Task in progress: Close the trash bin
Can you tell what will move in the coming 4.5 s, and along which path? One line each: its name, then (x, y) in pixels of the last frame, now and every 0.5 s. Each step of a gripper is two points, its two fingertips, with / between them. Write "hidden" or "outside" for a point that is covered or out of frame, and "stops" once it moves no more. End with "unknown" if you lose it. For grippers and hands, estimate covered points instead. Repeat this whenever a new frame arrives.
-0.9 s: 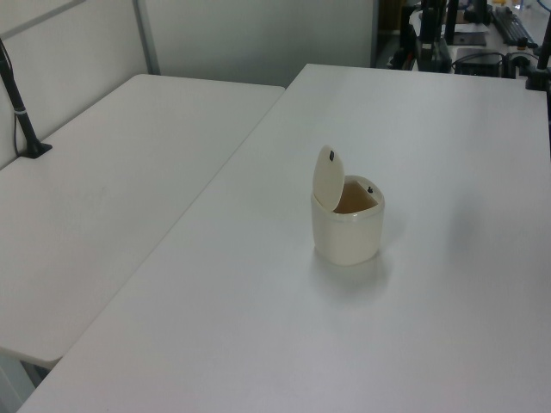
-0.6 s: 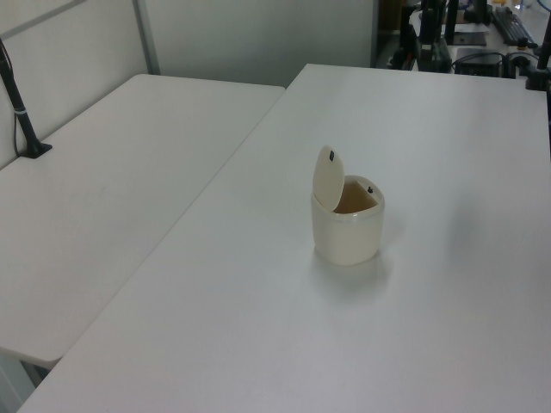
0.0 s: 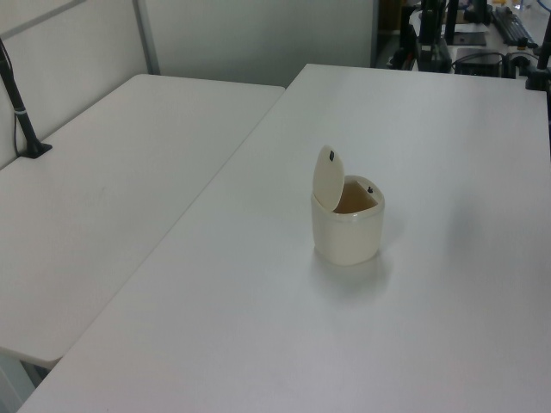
cream trash bin lid: (328, 179) (328, 179) (328, 179) (328, 179) (328, 179) (328, 179) (332, 181) (343, 191) (347, 195) (347, 195)
gripper: (434, 44)/(426, 61) (429, 58)/(428, 62) (422, 66)/(422, 66) (367, 101)/(367, 101) (315, 124)/(315, 124) (307, 143)/(307, 144) (334, 161)/(334, 162) (352, 170)/(352, 170) (354, 187)/(354, 187) (361, 152)/(361, 152)

